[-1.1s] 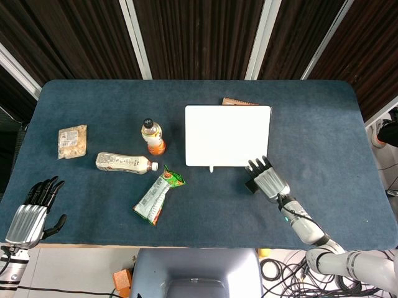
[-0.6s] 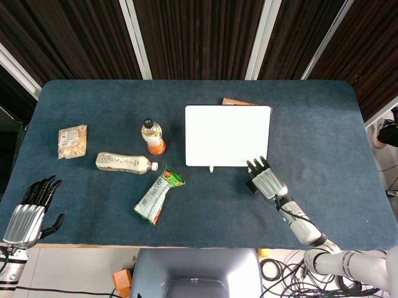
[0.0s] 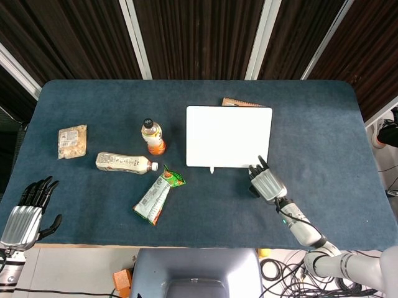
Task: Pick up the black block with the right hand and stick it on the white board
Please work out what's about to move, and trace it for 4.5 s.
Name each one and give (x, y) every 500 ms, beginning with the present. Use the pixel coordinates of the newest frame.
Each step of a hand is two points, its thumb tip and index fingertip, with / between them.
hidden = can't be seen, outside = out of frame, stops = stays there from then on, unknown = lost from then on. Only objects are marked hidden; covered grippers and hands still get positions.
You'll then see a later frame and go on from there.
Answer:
black block: (263, 184) (264, 184) (260, 176) (249, 147) (243, 138) stops
left robot hand: (60, 215)/(58, 181) (60, 215)/(57, 182) (60, 215)/(57, 182) (61, 217)/(58, 183) (62, 221)/(60, 187) (63, 219)/(62, 185) (62, 219)/(61, 184) (61, 219)/(60, 185) (64, 220)/(63, 186) (67, 219)/(67, 186)
right robot hand: (253, 188)/(250, 174) (254, 188)/(251, 176) (250, 181)/(247, 170) (239, 157)/(233, 152) (234, 148)/(227, 141) (236, 146)/(228, 136) (235, 146)/(224, 127) (246, 155)/(235, 133) (298, 188)/(291, 155) (335, 219)/(345, 179)

